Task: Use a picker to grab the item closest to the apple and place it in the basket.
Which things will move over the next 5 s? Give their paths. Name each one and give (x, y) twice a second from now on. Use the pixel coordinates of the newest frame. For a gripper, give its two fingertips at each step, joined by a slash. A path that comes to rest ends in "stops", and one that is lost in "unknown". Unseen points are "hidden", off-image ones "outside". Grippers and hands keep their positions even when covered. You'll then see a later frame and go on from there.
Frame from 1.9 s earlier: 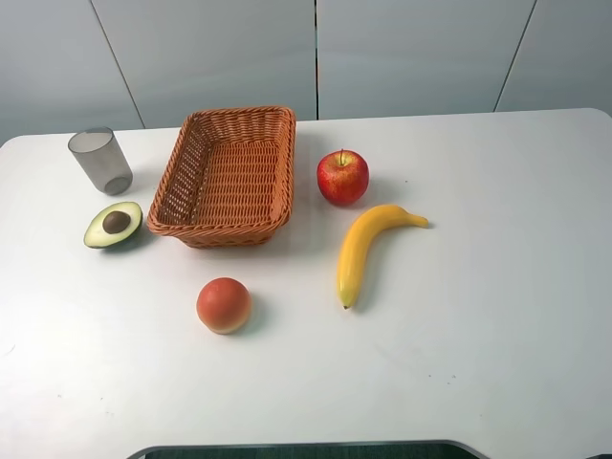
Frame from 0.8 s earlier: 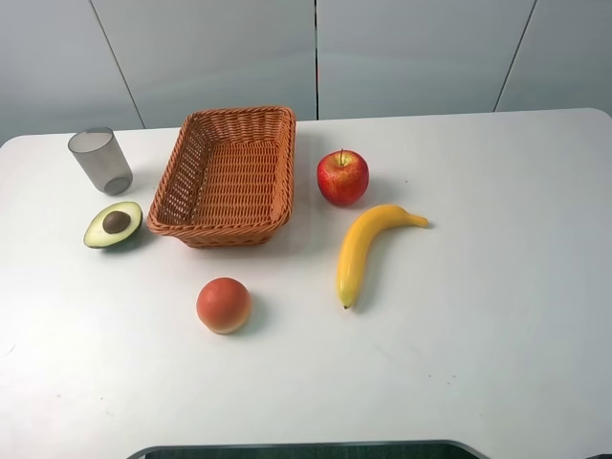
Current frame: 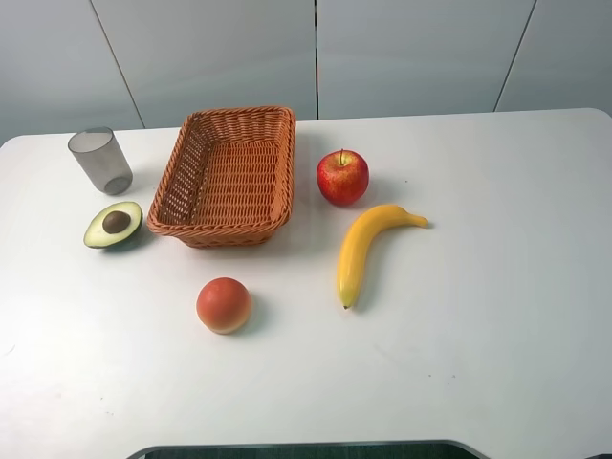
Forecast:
yellow banana: (365, 241) (365, 241) (365, 241) (365, 241) (365, 241) (365, 241) (368, 242) (375, 235) (388, 218) (395, 188) (312, 132)
black robot gripper: outside (542, 164)/(607, 168) (420, 196)/(494, 199) (348, 218)/(425, 221) (339, 227)/(411, 233) (331, 236)/(398, 244) (342, 241)/(386, 244) (352, 236)/(385, 236) (360, 220)/(396, 217) (363, 194)/(401, 186) (284, 142)/(319, 131)

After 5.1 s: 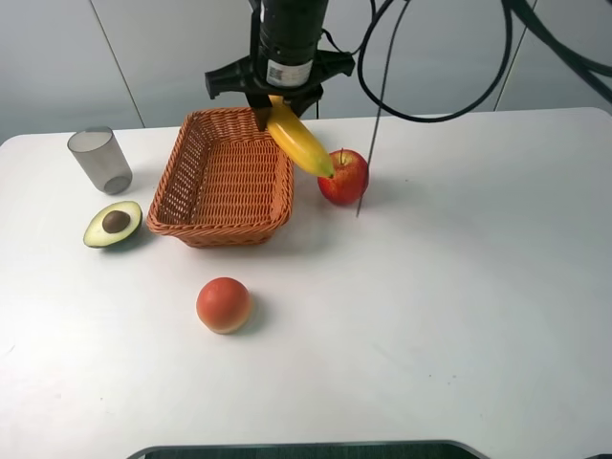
yellow banana: (289, 120) (231, 111) (230, 125) (228, 138) (227, 149) (226, 155) (226, 160) stops
black robot gripper: (261, 130)/(295, 120) (203, 111)/(236, 104) (202, 123)/(234, 116) (201, 134)/(232, 128) (206, 143)/(239, 137) (230, 143)/(277, 136) (254, 144)/(314, 134) (361, 160)/(433, 156) (436, 171)/(515, 173) outside outside

